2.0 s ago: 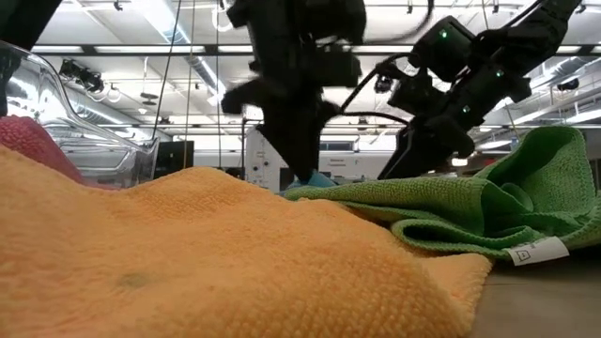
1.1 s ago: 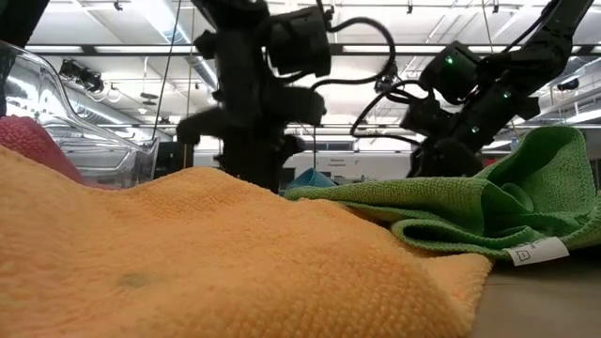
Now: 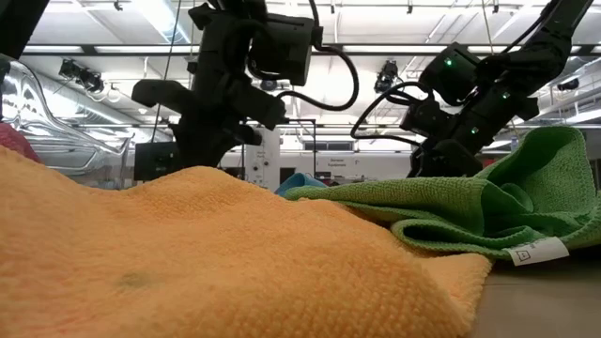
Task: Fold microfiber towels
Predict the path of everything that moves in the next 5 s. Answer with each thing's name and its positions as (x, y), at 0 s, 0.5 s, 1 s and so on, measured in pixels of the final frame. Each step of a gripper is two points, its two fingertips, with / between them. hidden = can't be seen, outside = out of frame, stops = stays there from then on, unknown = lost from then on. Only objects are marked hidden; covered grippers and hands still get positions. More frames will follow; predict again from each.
blue microfiber towel: (314, 197) (310, 198) hidden hidden (305, 204) hidden hidden (310, 209) (310, 209) (310, 209) (327, 204)
green microfiber towel: (479, 203) (479, 203) (479, 203) (479, 203) (479, 203) (479, 203) (492, 209) (501, 215) stops
orange microfiber towel: (216, 258) (216, 258) (216, 258) (216, 258) (216, 258) (216, 258) (229, 261) (239, 263) stops
robot's left gripper: (194, 191)/(192, 191) (170, 184)/(169, 184) (154, 176)/(154, 176) (170, 172)/(169, 172) (185, 179)/(184, 179) (192, 181)/(190, 181) (194, 181)/(192, 182) (197, 182)/(195, 183) (202, 184)/(200, 184) (201, 184)/(200, 184) (217, 189)/(216, 190)
robot's right gripper: (400, 205)/(396, 201) (401, 205)/(397, 202) (394, 195)/(388, 195) (417, 228)/(413, 229) (455, 212)/(449, 213) (377, 173)/(362, 167) (402, 213)/(381, 205) (400, 169)/(382, 165) (379, 223)/(365, 214) (378, 230)/(372, 226) (383, 211)/(380, 210)

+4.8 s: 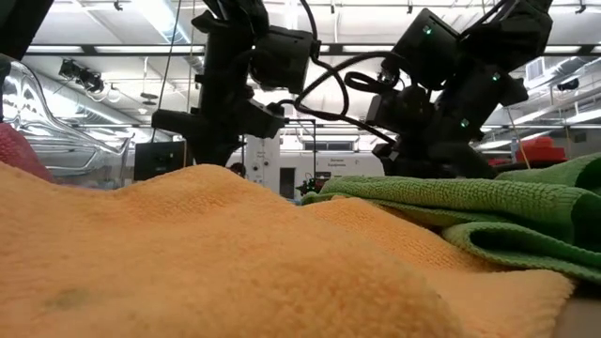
blue microfiber towel: (310, 209) (353, 195) (365, 186) (362, 185) (366, 194) (359, 200) (355, 202) (352, 203) hidden hidden hidden
robot's left gripper: (208, 188)/(207, 188) (208, 185)/(206, 185) (180, 162)/(179, 161) (202, 169)/(201, 168) (239, 177)/(238, 177) (249, 194)/(242, 195) (254, 206)/(247, 204) (253, 212)/(252, 212) (239, 194)/(239, 194) (248, 192)/(248, 192) (260, 191)/(260, 191)
robot's right gripper: (375, 224)/(373, 222) (404, 157)/(401, 157) (455, 98)/(449, 102) (487, 139)/(481, 142) (454, 162)/(452, 163) (448, 187)/(447, 187) (443, 184)/(442, 184) (442, 183)/(441, 183) (445, 186)/(443, 185) (435, 188)/(435, 187) (440, 188)/(440, 187)

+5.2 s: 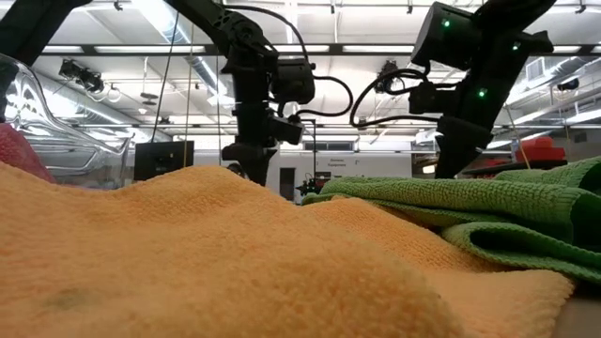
robot's left gripper: (261, 190)/(261, 190) (254, 200)/(254, 201) (247, 203)/(247, 203) (250, 203)/(250, 203) (249, 203)/(247, 204) (238, 201)/(234, 205) (248, 191)/(242, 193) (242, 196)/(227, 203) (225, 212)/(210, 225) (219, 215)/(216, 217) (220, 208)/(218, 209)
robot's right gripper: (437, 187)/(438, 186) (435, 187)/(436, 186) (448, 191)/(449, 190) (445, 191)/(446, 189) (447, 193)/(449, 189) (456, 195)/(459, 185) (425, 167)/(428, 160) (415, 163)/(418, 158) (410, 159)/(413, 155) (395, 149)/(398, 149) (374, 157)/(375, 159)

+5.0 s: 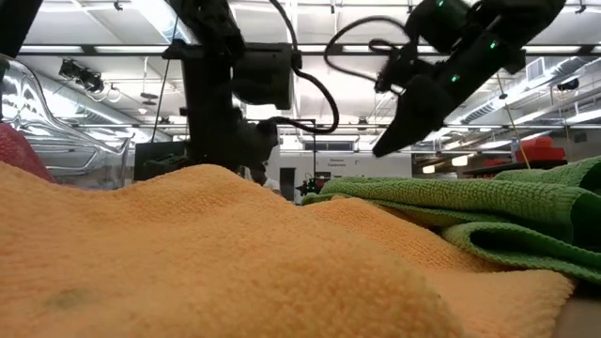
robot's left gripper: (220, 208)/(218, 209) (220, 200)/(214, 204) (211, 204)/(202, 211) (191, 217)/(184, 222) (186, 204)/(181, 208) (214, 178)/(204, 184) (213, 171)/(194, 179) (260, 181)/(237, 193) (268, 191)/(248, 203) (280, 174)/(265, 181) (279, 203)/(251, 215)
robot's right gripper: (374, 157)/(375, 159) (364, 201)/(366, 201) (374, 207)/(375, 206) (398, 229)/(396, 226) (435, 234)/(428, 231) (421, 188)/(416, 189) (418, 184)/(413, 186) (409, 177)/(405, 180) (399, 169)/(396, 172) (397, 167)/(394, 171) (394, 164)/(391, 167)

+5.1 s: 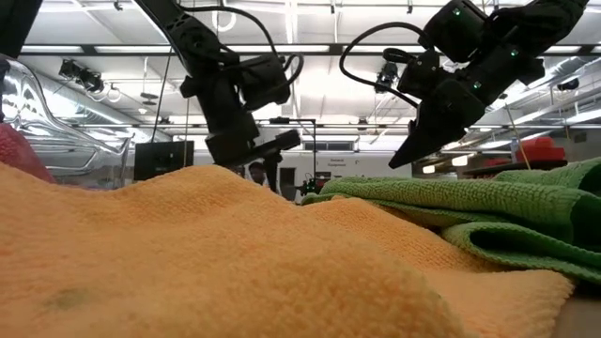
robot's left gripper: (277, 207)/(249, 218) (271, 217)/(247, 225) (251, 228)/(246, 229) (240, 204)/(240, 204) (216, 174)/(216, 174) (212, 212)/(210, 212) (234, 190)/(218, 191) (232, 189)/(217, 191) (227, 188)/(215, 189) stops
robot's right gripper: (393, 164)/(391, 167) (393, 163)/(390, 166) (392, 163)/(390, 166) (389, 166)/(388, 170) (389, 166)/(387, 170) (396, 178)/(395, 180) (413, 200)/(418, 202) (426, 198)/(429, 204) (434, 201)/(435, 205) (438, 207)/(438, 208) (427, 206)/(428, 209)

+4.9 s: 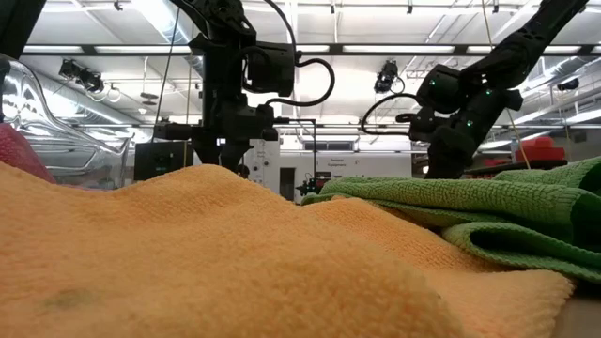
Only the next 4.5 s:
robot's left gripper: (226, 188)/(216, 189) (226, 188)/(218, 189) (224, 183)/(218, 183) (247, 183)/(241, 184) (265, 221)/(260, 222) (285, 210)/(283, 213) (300, 182)/(299, 182) (280, 216)/(280, 216) (303, 192)/(302, 194) (373, 177)/(376, 179)
robot's right gripper: (421, 199)/(422, 202) (435, 213)/(435, 215) (449, 211)/(450, 211) (469, 216)/(469, 216) (469, 213)/(473, 214) (442, 191)/(447, 194) (439, 186)/(438, 190) (452, 173)/(443, 181) (467, 187)/(460, 190) (457, 189)/(451, 190)

